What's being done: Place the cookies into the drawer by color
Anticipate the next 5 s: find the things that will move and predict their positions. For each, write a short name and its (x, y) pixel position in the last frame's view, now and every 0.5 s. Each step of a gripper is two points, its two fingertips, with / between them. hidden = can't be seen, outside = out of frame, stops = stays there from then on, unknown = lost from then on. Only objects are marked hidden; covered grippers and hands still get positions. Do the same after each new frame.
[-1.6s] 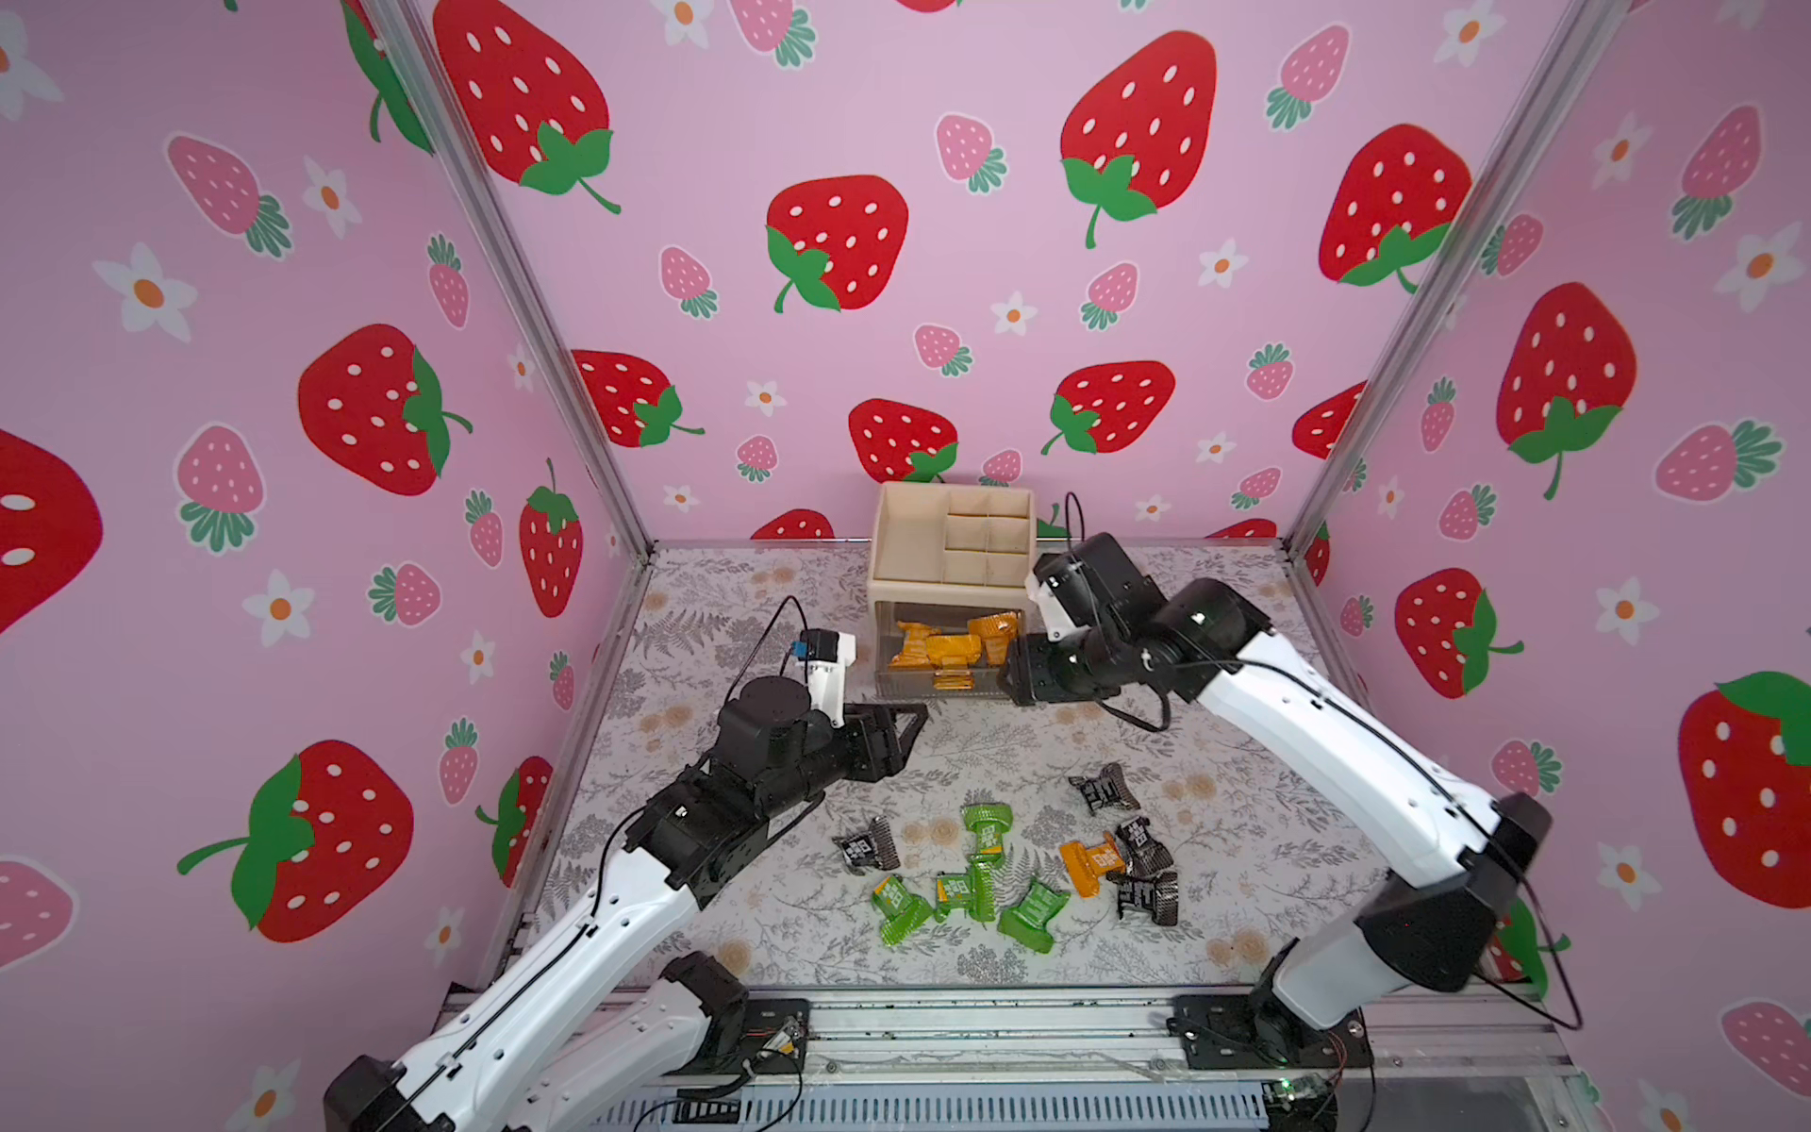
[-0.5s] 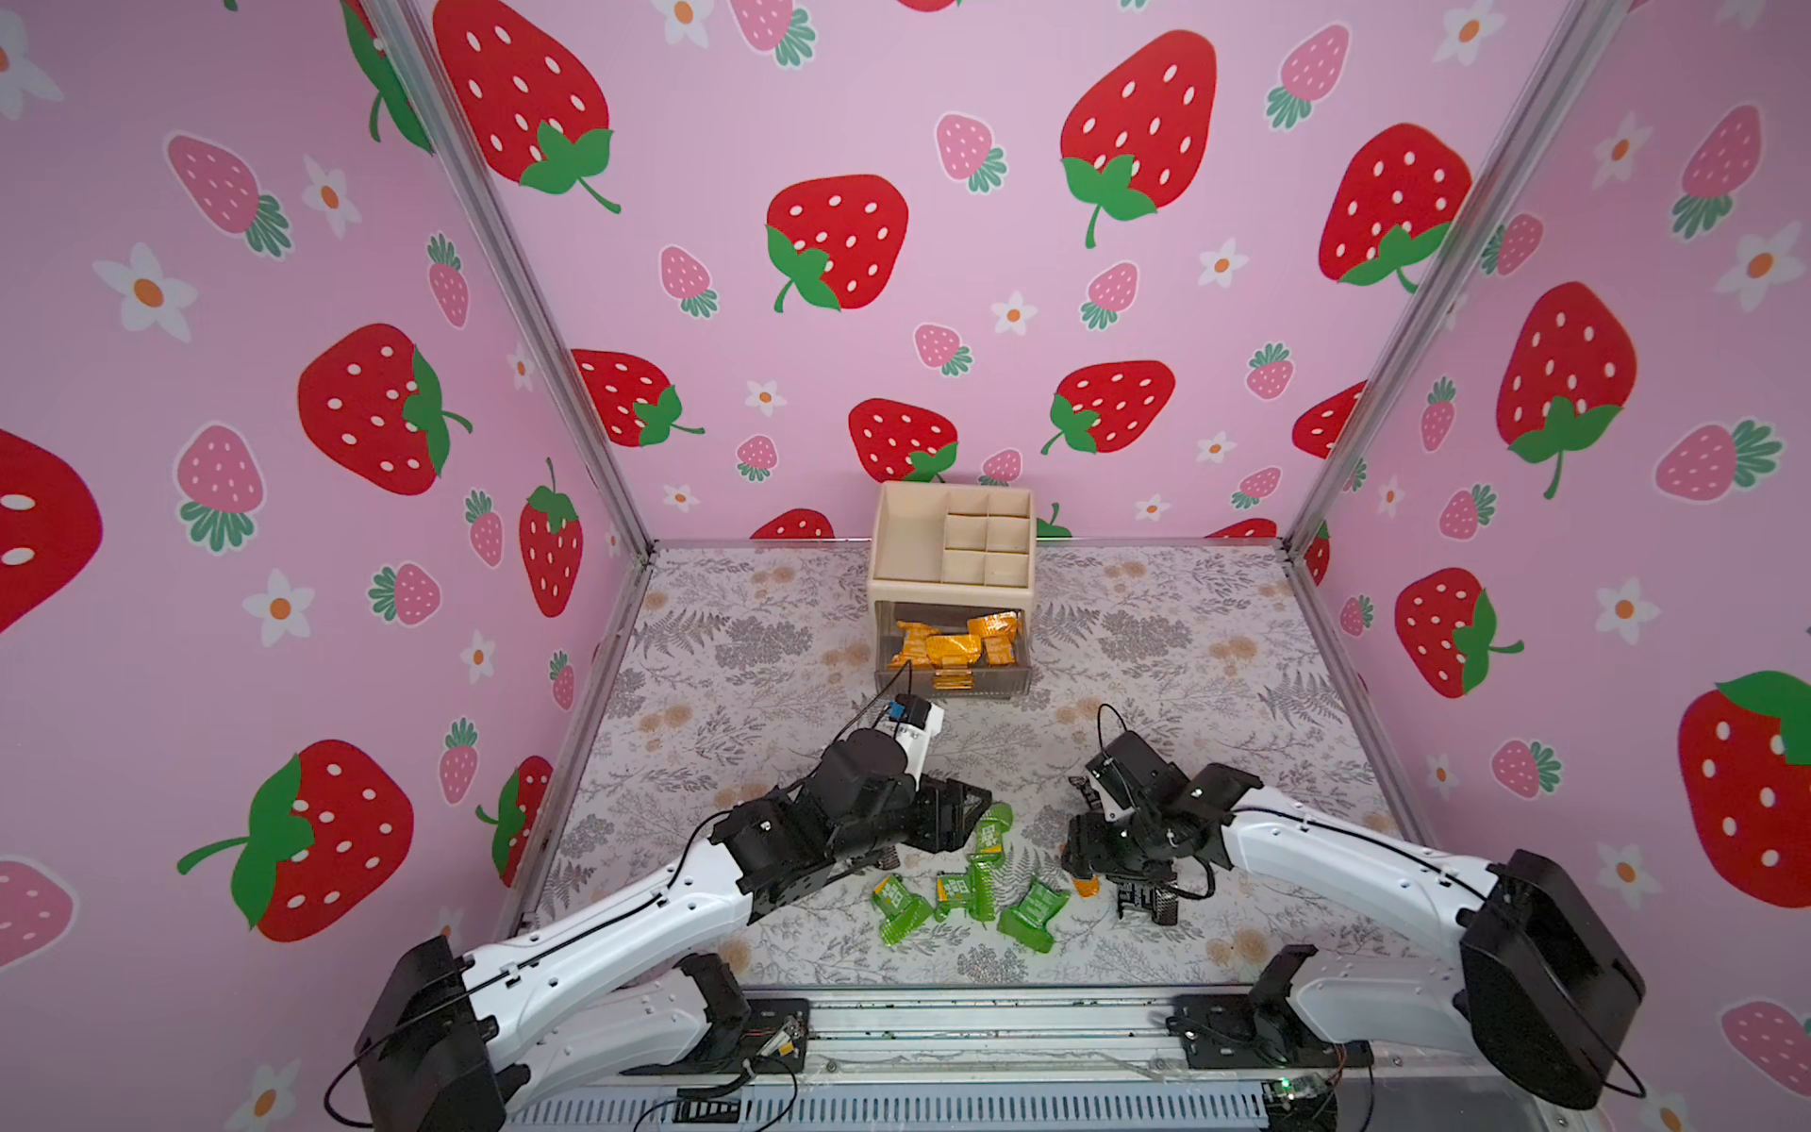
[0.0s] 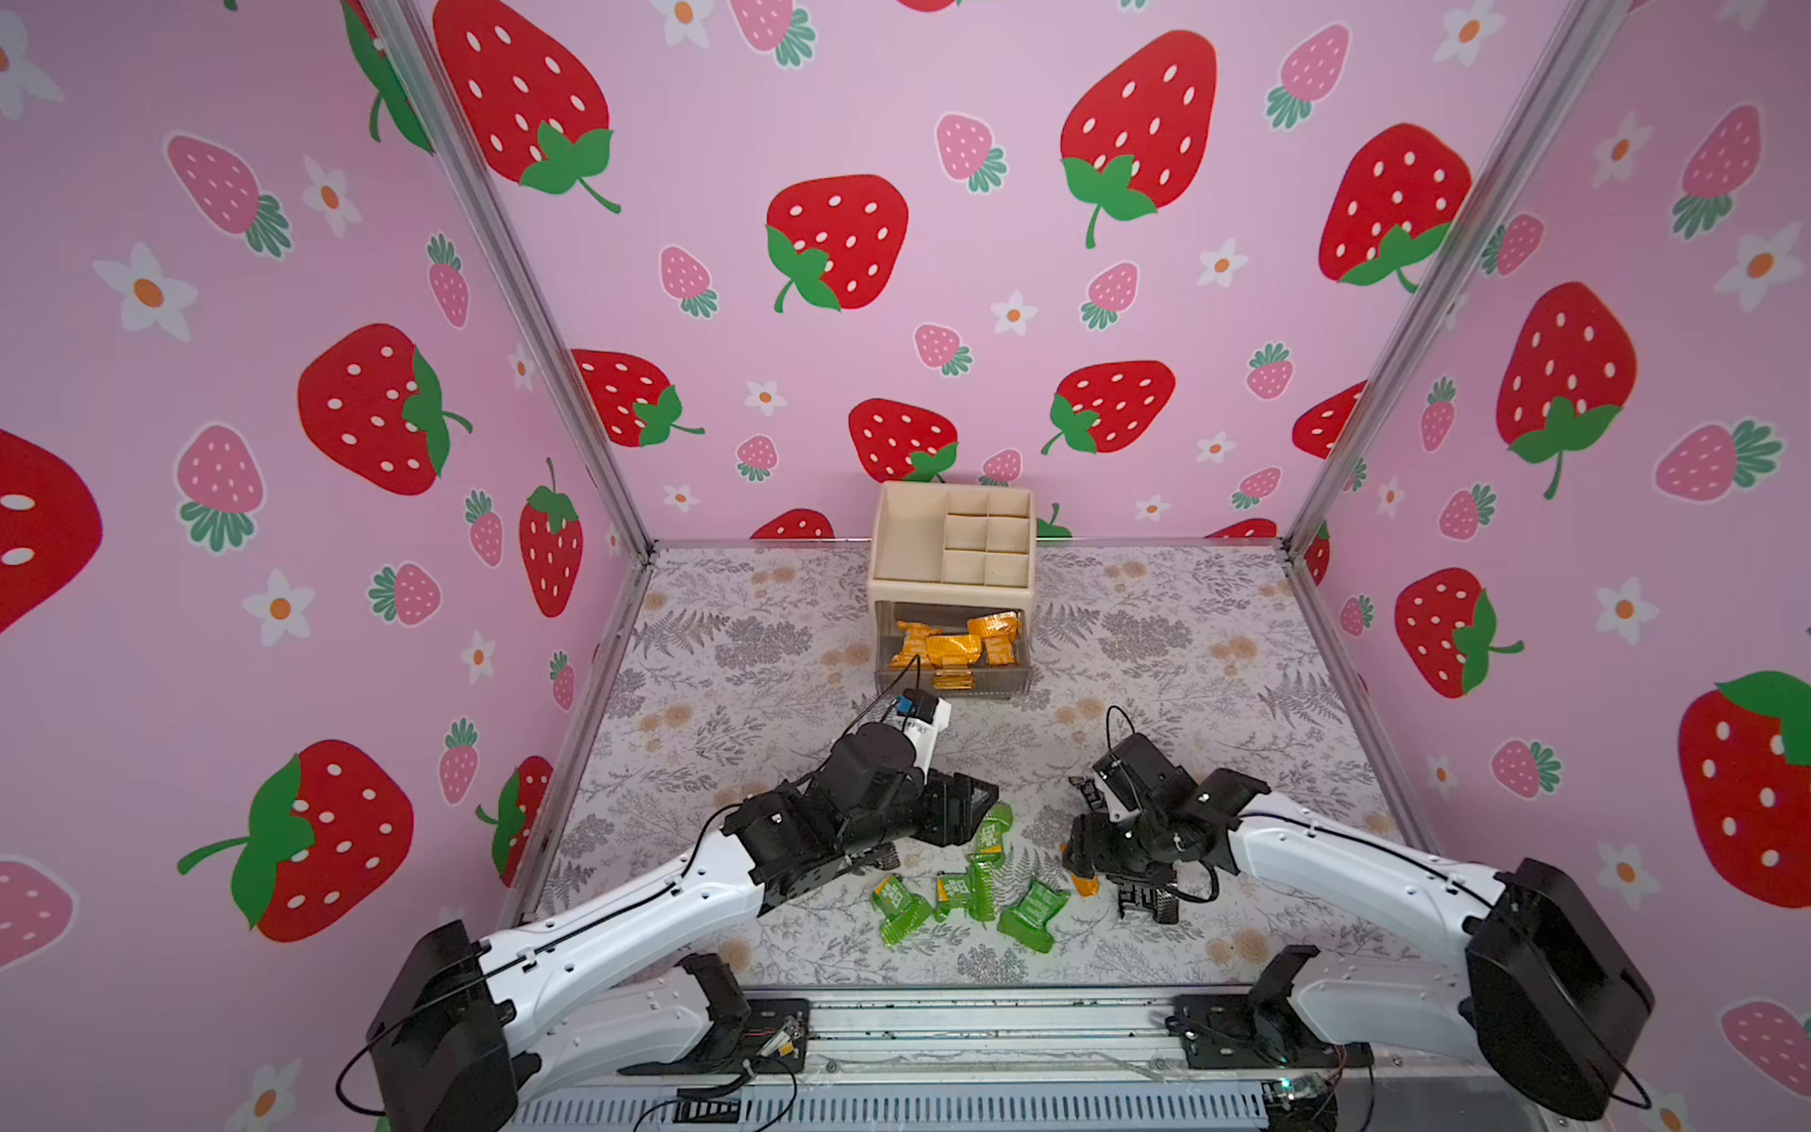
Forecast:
orange cookie packet: (1089, 869) (1089, 870) (1088, 874) (1082, 872) (1080, 873) (1084, 881) (1088, 881) (1076, 774) (1018, 659) (1000, 653) (992, 657)
robot's left gripper: (955, 783)/(997, 794) (955, 782)/(997, 793) (957, 780)/(999, 790) (949, 774)/(992, 784) (934, 774)/(977, 782) (934, 774)/(977, 782) (916, 767)/(960, 772) (862, 711)/(903, 707) (852, 673)/(893, 664) (854, 660)/(895, 651) (862, 654)/(902, 645)
robot's right gripper: (1068, 864)/(1111, 872) (1085, 866)/(1131, 873) (1083, 862)/(1128, 871) (1044, 832)/(1087, 836) (1062, 848)/(1106, 848) (1070, 857)/(1107, 857) (1074, 857)/(1100, 857) (1063, 751)/(1089, 751) (1006, 614)/(1032, 613) (983, 628)/(1007, 626) (974, 642)/(998, 639)

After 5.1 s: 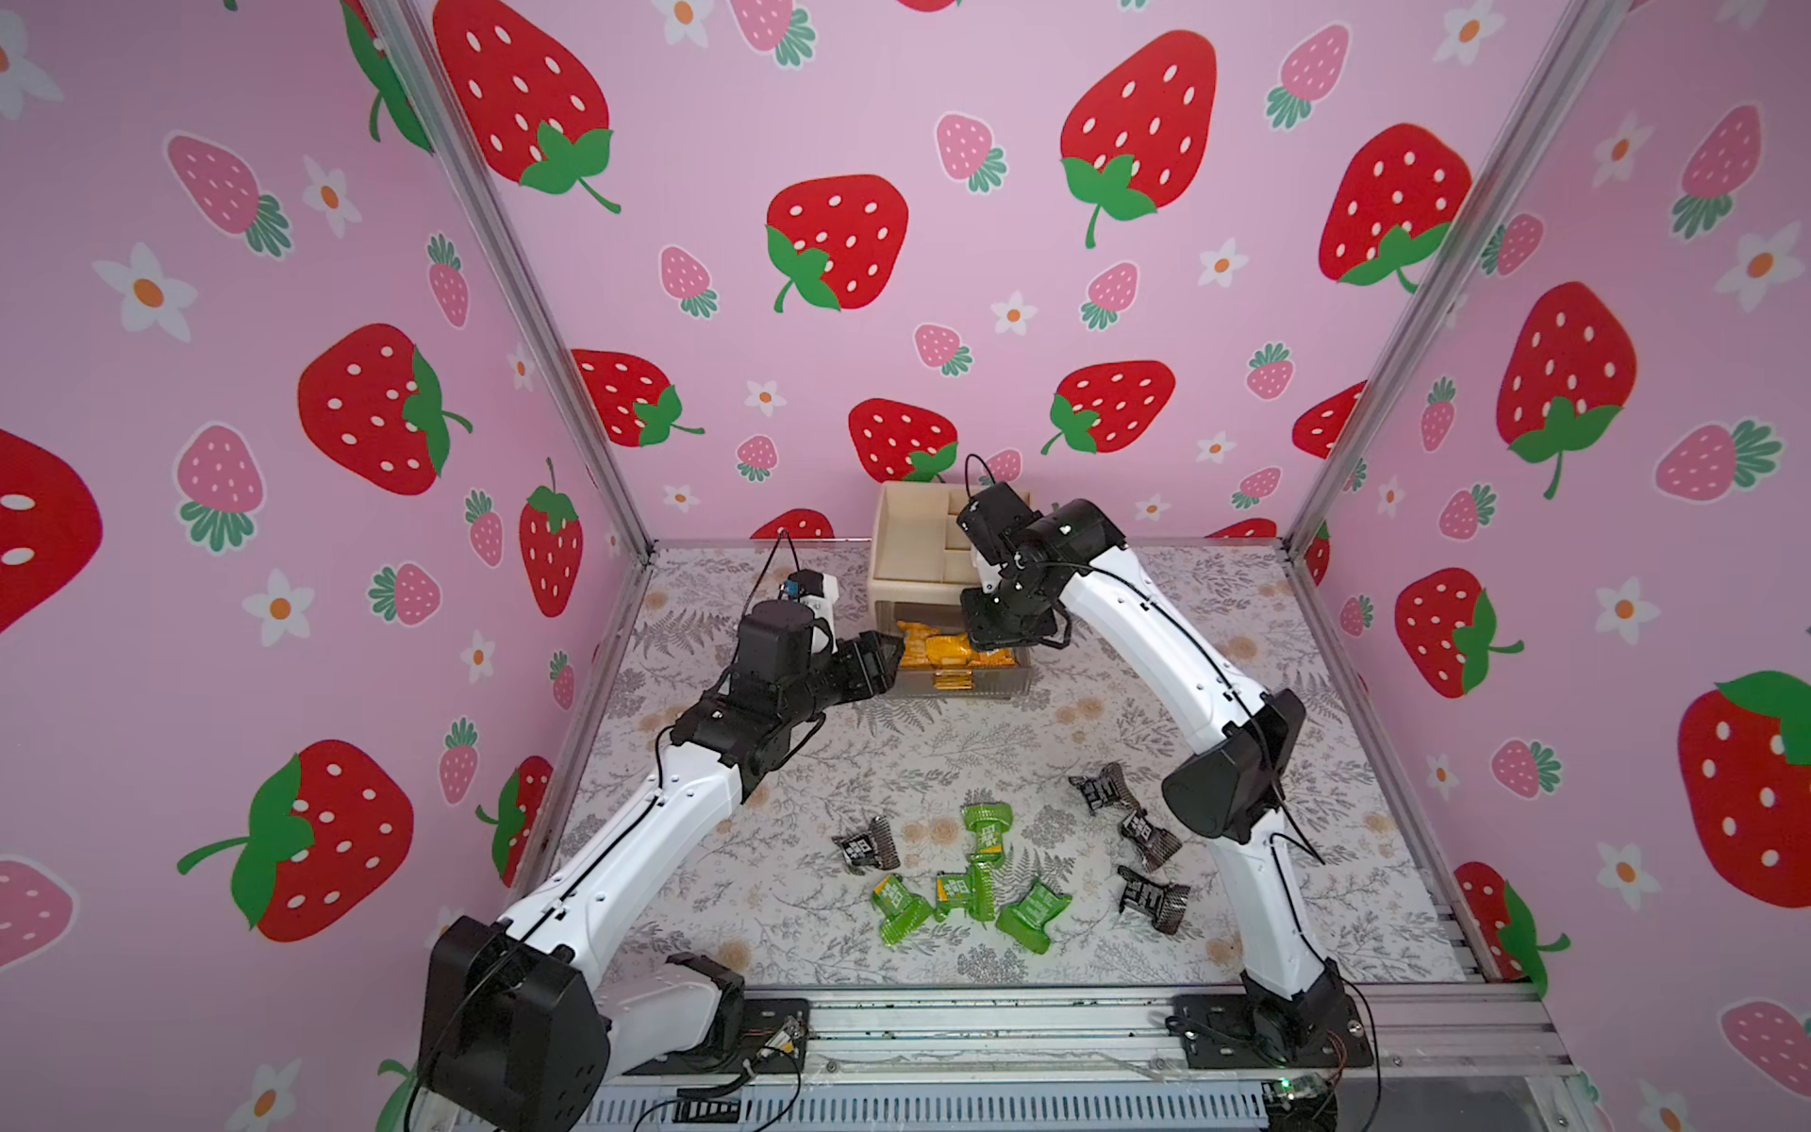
robot's left gripper: (862, 653)/(902, 644) (867, 651)/(907, 642) (872, 650)/(911, 641) (872, 647)/(911, 639) (875, 647)/(914, 639) (876, 648)/(915, 639) (876, 648)/(915, 640) (875, 648)/(915, 640) (865, 602)/(906, 592) (855, 512)/(888, 501) (882, 533)/(906, 529)
robot's right gripper: (975, 644)/(999, 641) (964, 644)/(987, 642) (956, 641)/(979, 639) (979, 633)/(1003, 630) (974, 637)/(998, 633) (962, 645)/(987, 641) (971, 649)/(999, 644) (970, 656)/(1010, 648) (984, 625)/(1027, 619) (970, 737)/(1000, 722) (948, 722)/(975, 705)

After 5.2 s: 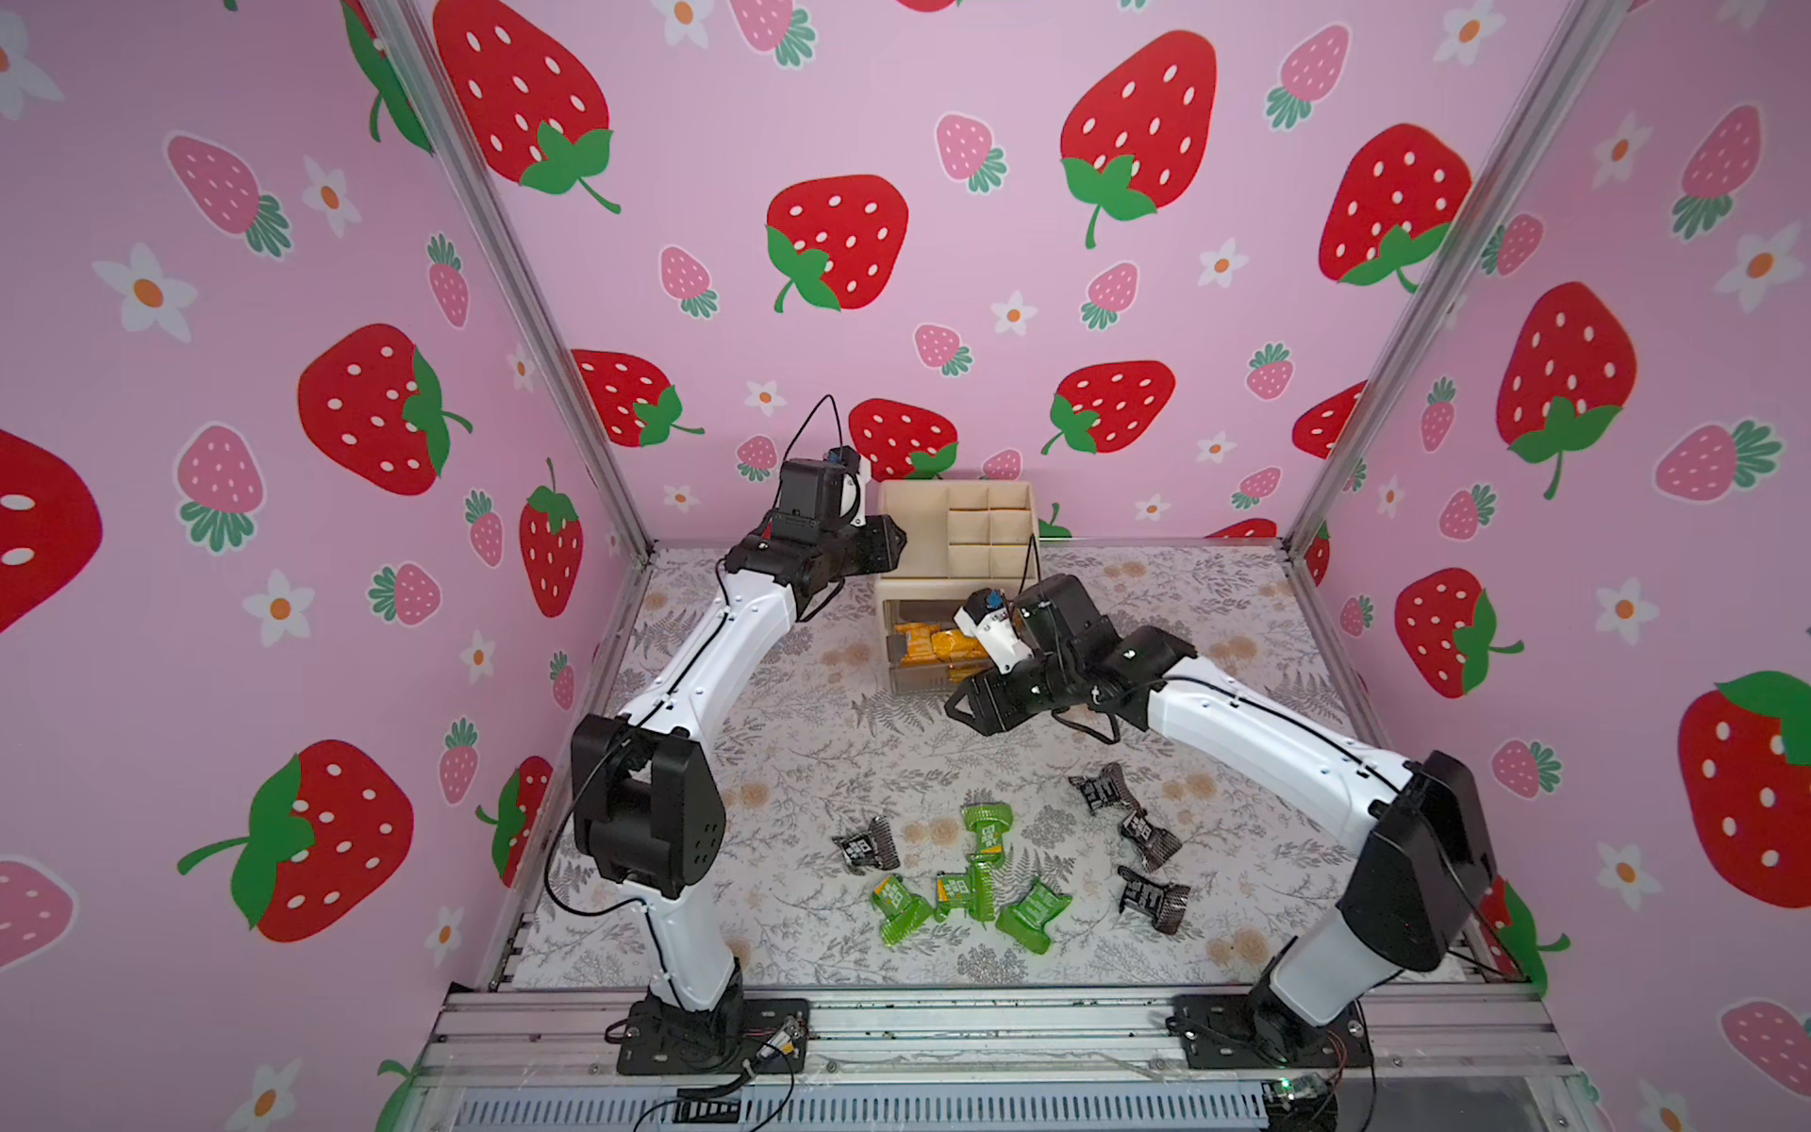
translucent drawer with gold handle: (959, 645) (954, 614) stops
robot's left gripper: (886, 540)/(908, 537) (882, 550)/(899, 549) (880, 550)/(901, 549) (857, 602)/(903, 586) (912, 672)/(938, 648) (920, 675)/(942, 650) (937, 662)/(954, 641) stops
robot's right gripper: (945, 711)/(973, 696) (926, 657)/(958, 640) (926, 641)/(957, 619) (972, 582)/(1010, 566) (1011, 537)/(1042, 537) (1007, 544)/(1030, 544) stops

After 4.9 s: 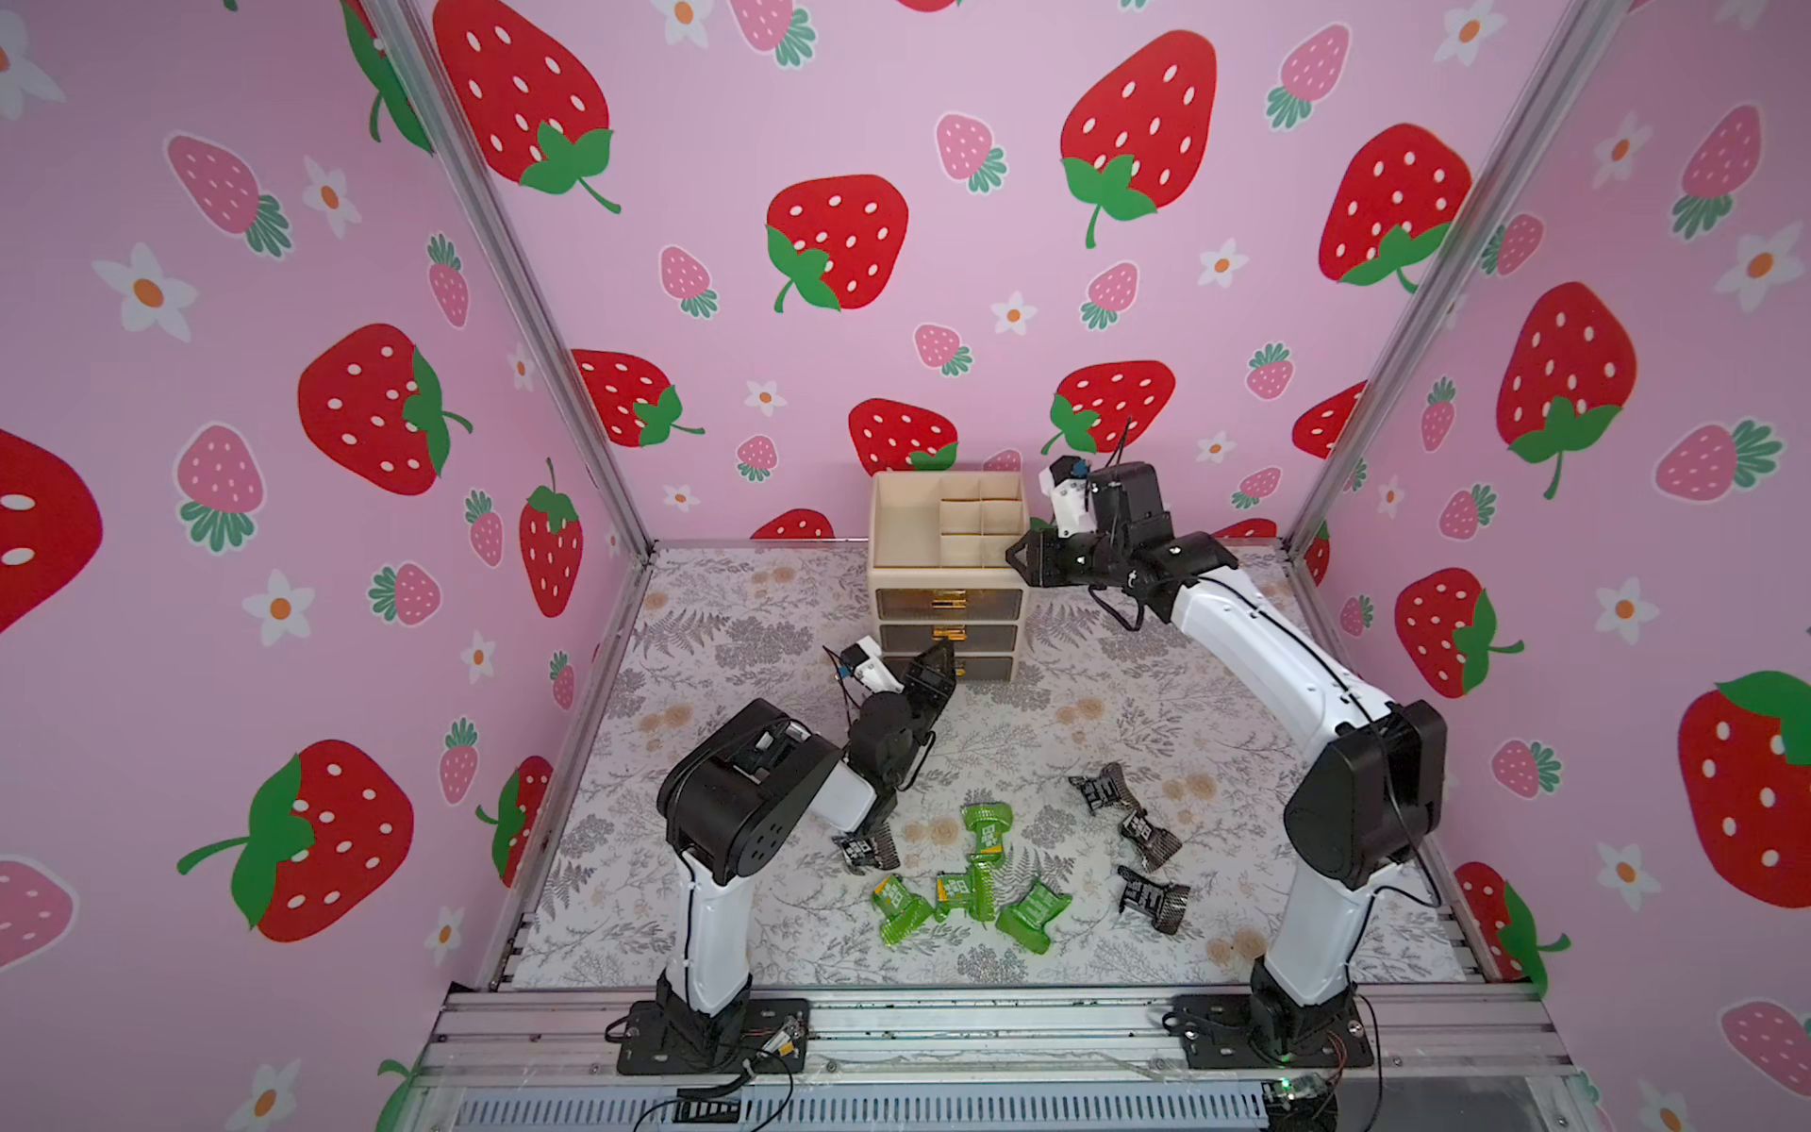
translucent drawer with gold handle: (951, 637) (951, 637) (951, 637) (945, 631) (942, 636) (938, 642) (934, 648) (934, 648) (934, 648) (936, 664) (938, 681)
robot's left gripper: (946, 652)/(952, 642) (953, 646)/(959, 636) (948, 643)/(953, 632) (953, 633)/(954, 629) (951, 636)/(953, 632) (944, 650)/(945, 646) (942, 650)/(944, 646) (944, 651)/(946, 647) (943, 654)/(945, 650) (944, 684)/(945, 679) (946, 716)/(948, 712)
robot's right gripper: (1003, 556)/(1025, 555) (1003, 556)/(1025, 555) (1003, 556)/(1025, 555) (1004, 556)/(1026, 555) (1003, 555)/(1025, 553) (993, 558)/(1015, 557) (983, 570)/(1010, 558) (923, 547)/(943, 526) (931, 569)/(947, 551) stops

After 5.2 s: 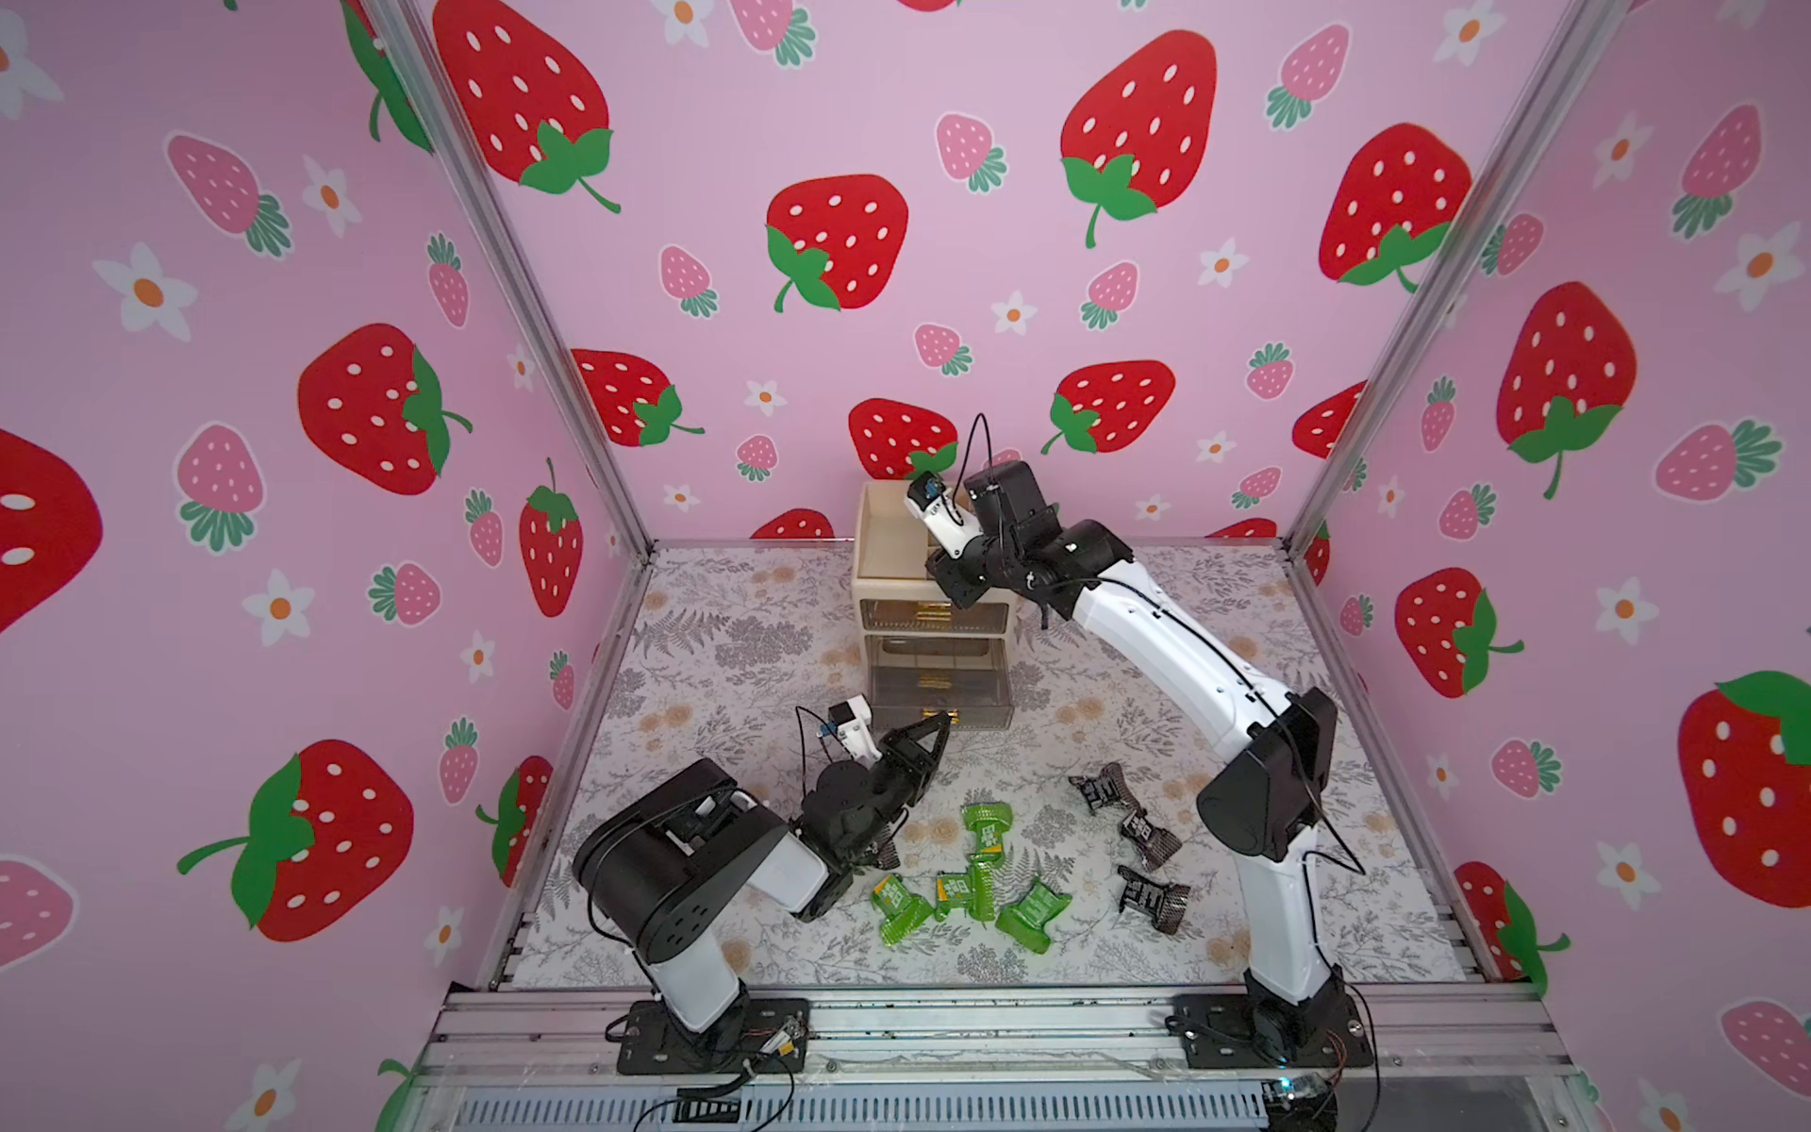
robot's left gripper: (948, 724)/(949, 720) (947, 729)/(949, 725) (941, 733)/(943, 728) (935, 755)/(949, 736) (913, 764)/(942, 753) (895, 816)/(942, 812) (876, 886)/(930, 887) (874, 911)/(932, 915) stops
robot's right gripper: (930, 566)/(947, 551) (928, 567)/(946, 552) (926, 569)/(944, 553) (921, 572)/(944, 552) (942, 594)/(978, 571) (1020, 766)/(1061, 761) (976, 820)/(1020, 813) (977, 841)/(1014, 836) (959, 845)/(1002, 836) (950, 839)/(990, 830) (969, 838)/(998, 830)

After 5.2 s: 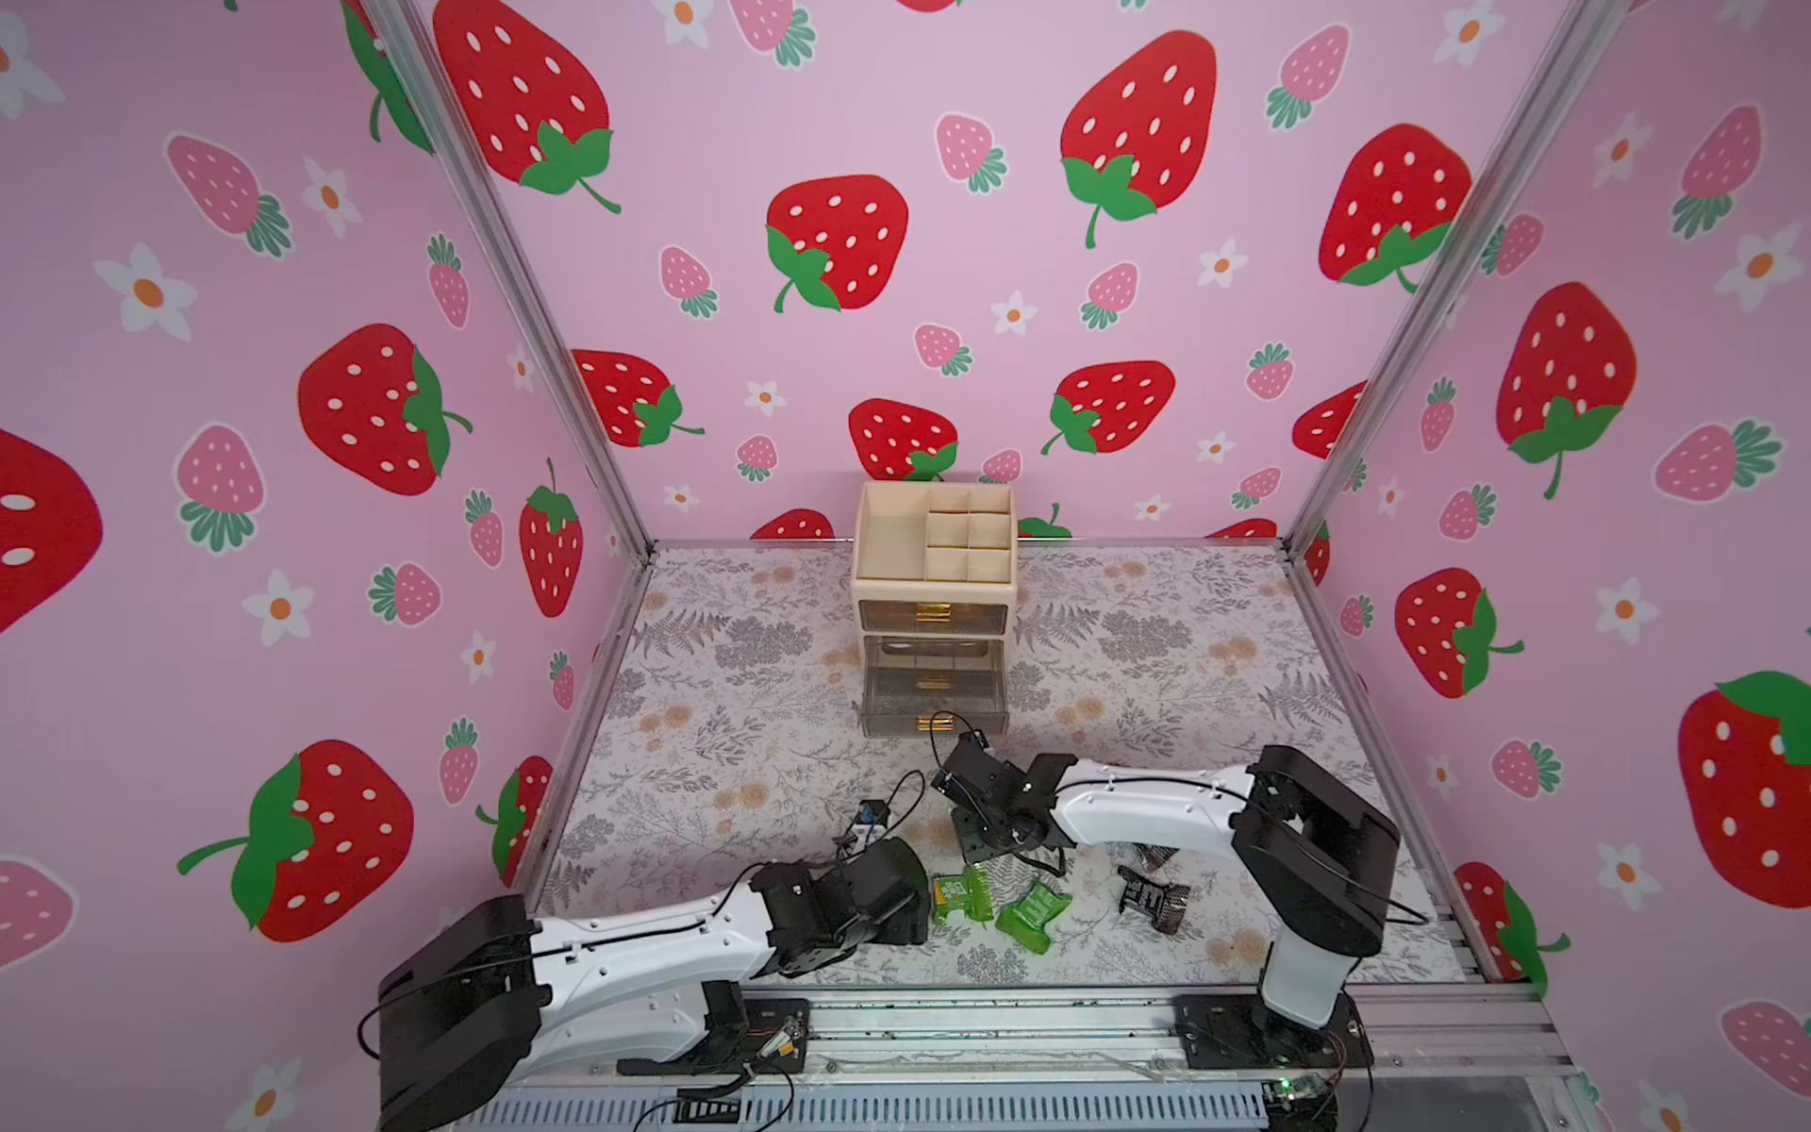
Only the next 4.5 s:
green cookie packet: hidden hidden (1002, 804) (992, 729) (985, 671) hidden hidden hidden hidden hidden
robot's left gripper: (871, 899)/(927, 902) (879, 880)/(928, 882) (855, 890)/(906, 894) (877, 836)/(933, 839) (863, 759)/(917, 755) (881, 748)/(933, 745) (880, 735)/(931, 731) (877, 738)/(927, 733) (869, 737)/(920, 731) (858, 741)/(908, 734)
robot's right gripper: (968, 836)/(997, 828) (996, 837)/(1020, 830) (1001, 817)/(1024, 812) (996, 778)/(1020, 772) (976, 687)/(1002, 684) (964, 682)/(989, 679) (967, 693)/(992, 689) stops

